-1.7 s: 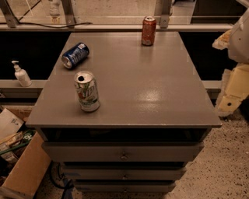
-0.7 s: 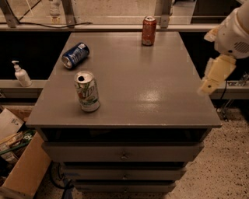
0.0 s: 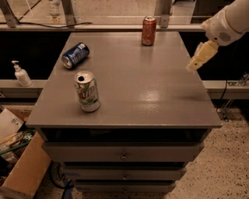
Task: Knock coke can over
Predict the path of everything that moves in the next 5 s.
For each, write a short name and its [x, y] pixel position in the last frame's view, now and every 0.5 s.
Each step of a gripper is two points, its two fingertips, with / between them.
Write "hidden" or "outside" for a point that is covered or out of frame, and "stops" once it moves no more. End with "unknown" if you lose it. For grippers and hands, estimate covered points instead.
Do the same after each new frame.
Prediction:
robot gripper: [189, 69]/[202, 26] [183, 63]/[198, 25] [178, 58]/[197, 25] [173, 53]/[196, 26] [168, 49]/[195, 26] [162, 48]/[189, 29] [157, 47]/[182, 32] [151, 45]/[176, 33] [144, 43]/[168, 30] [141, 41]/[165, 28] [139, 40]/[161, 25]

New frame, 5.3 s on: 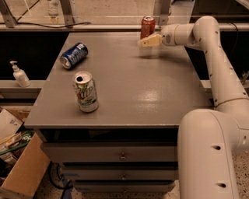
robot gripper: [139, 44]/[161, 27] [140, 44]/[162, 27] [142, 44]/[164, 24] [146, 42]/[169, 21] [148, 42]/[169, 19] [138, 48]/[161, 28] [138, 45]/[161, 27] [138, 43]/[160, 28] [136, 42]/[158, 28] [135, 41]/[156, 28] [138, 38]/[151, 29]

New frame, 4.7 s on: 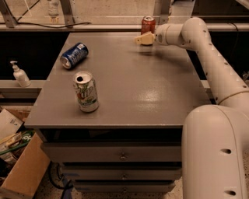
red coke can: [148, 31] [146, 31] [147, 30] [150, 29] [153, 28] [152, 34] [151, 39] [153, 42] [156, 48] [155, 54] [155, 59]
robot gripper: [135, 40]/[156, 28] [139, 37]/[148, 29] [141, 35]/[147, 28] [144, 34]/[150, 27] [147, 35]/[153, 26] [148, 41]/[153, 32] [149, 48]/[153, 37] [153, 52]/[154, 40] [157, 58]/[155, 45] [158, 62]/[154, 49] [159, 67]/[153, 52]

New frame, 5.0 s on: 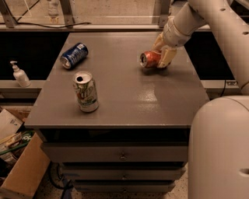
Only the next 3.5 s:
red coke can: [155, 59] [152, 58] [149, 58] stops
robot gripper: [159, 67]/[153, 52] [163, 70]/[151, 42] [166, 73]/[149, 31] [166, 73]/[149, 31] [168, 69]/[159, 29] [171, 62]/[175, 22] [176, 53]/[186, 17] [179, 47]/[192, 15]

